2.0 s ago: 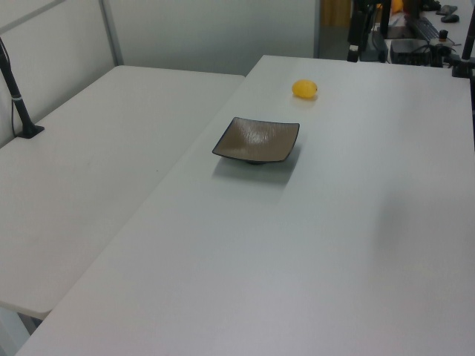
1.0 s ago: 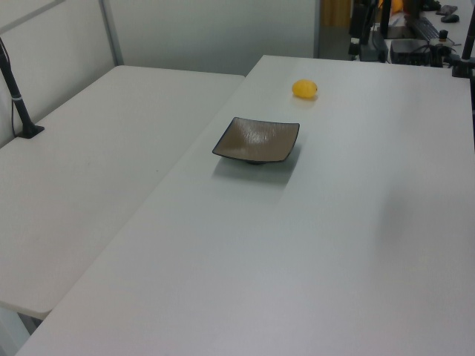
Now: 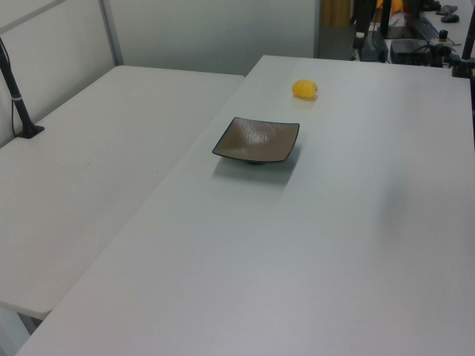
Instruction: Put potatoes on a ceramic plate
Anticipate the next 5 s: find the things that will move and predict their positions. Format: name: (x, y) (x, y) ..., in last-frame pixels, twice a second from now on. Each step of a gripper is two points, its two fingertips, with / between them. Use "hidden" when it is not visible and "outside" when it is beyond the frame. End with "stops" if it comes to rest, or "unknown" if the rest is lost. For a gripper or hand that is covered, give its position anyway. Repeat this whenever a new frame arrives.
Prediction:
gripper: (362, 38)/(357, 48) (356, 33)/(350, 44) (345, 20)/(335, 30) (338, 22)/(326, 33) (332, 29)/(319, 41) (327, 43)/(313, 55) (322, 61)/(308, 73) (315, 75)/(301, 88) (312, 78)/(298, 91) (311, 84)/(299, 95) (308, 84)/(298, 92)

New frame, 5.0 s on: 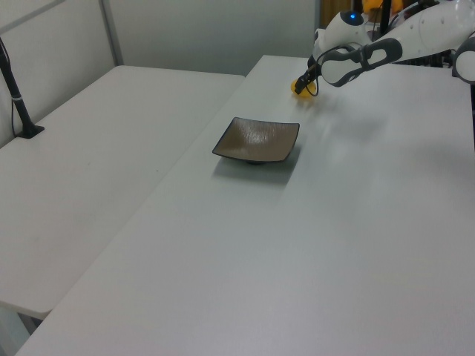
yellow potato: (304, 88) (296, 63) (291, 53) (281, 65) (266, 90) (255, 118) (253, 138) (255, 143) stops
gripper: (308, 84)/(298, 92) (300, 62)/(290, 69) (297, 46)/(287, 52) (285, 64)/(276, 71) (269, 89)/(261, 96) (258, 115)/(250, 123) (255, 136)/(248, 145) (258, 135)/(249, 148) (262, 114)/(251, 128) (294, 75)/(283, 88) (349, 42)/(336, 53)

